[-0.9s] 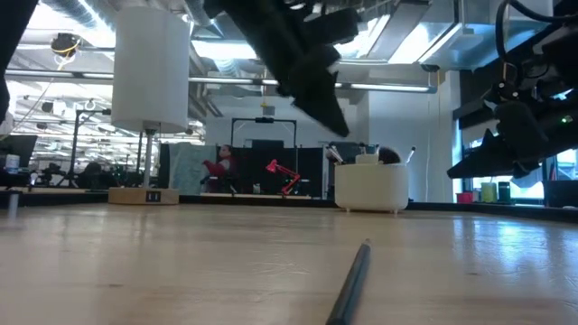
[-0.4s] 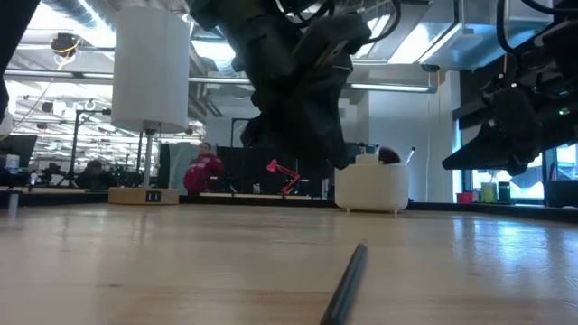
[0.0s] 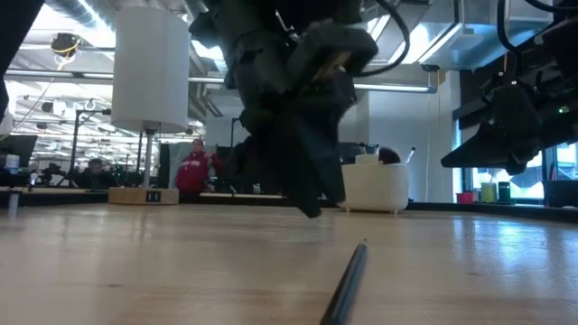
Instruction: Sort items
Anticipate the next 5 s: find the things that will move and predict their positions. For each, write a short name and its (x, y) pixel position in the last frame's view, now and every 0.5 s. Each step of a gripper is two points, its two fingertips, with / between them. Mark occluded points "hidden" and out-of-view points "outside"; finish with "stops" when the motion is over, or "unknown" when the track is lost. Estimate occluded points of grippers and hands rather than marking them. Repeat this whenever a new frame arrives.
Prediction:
dark makeup pencil: (347, 285) (346, 285) (346, 285) (347, 285) (348, 285) (321, 286) (314, 218) (348, 104) (353, 101) (352, 127) (347, 134)
red desk lamp: hidden hidden (284, 176) hidden hidden hidden hidden (284, 174) (278, 163) (260, 158) (241, 169)
robot's left gripper: (316, 213)/(335, 201) (314, 219)/(335, 209) (302, 220)/(331, 207) (299, 228)/(331, 226) (338, 242)/(374, 238) (321, 258)/(322, 258) (343, 184)/(344, 184) (359, 56)/(359, 56) (348, 76)/(348, 76) (356, 86)/(356, 86) (348, 115)/(348, 115)
robot's right gripper: (443, 162)/(444, 163) (437, 150)/(438, 150) (437, 152)/(438, 153) (436, 149)/(436, 149) (435, 146)/(435, 147) (435, 147)/(435, 147) (435, 147)/(435, 147) (435, 147)/(435, 148) (438, 155)/(439, 156) stops

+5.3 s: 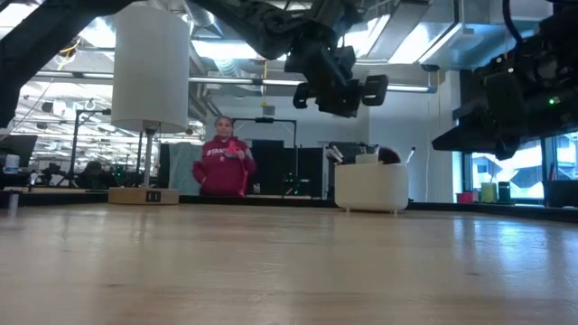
red desk lamp: (240, 170) (237, 165) (234, 161) (230, 157) (217, 153) (206, 154) (199, 173) (194, 188) hidden hidden hidden
robot's left gripper: (352, 114)/(356, 114) (331, 81)/(342, 80) (263, 64)/(267, 62) (209, 70)/(209, 70) (184, 83)/(184, 82) (160, 63)/(159, 62) (155, 76)/(154, 76) stops
robot's right gripper: (434, 145)/(435, 146) (430, 85)/(428, 89) (467, 12)/(466, 13) (484, 14)/(484, 14) (479, 39)/(479, 39) (473, 62)/(473, 62) (472, 73)/(468, 75) stops

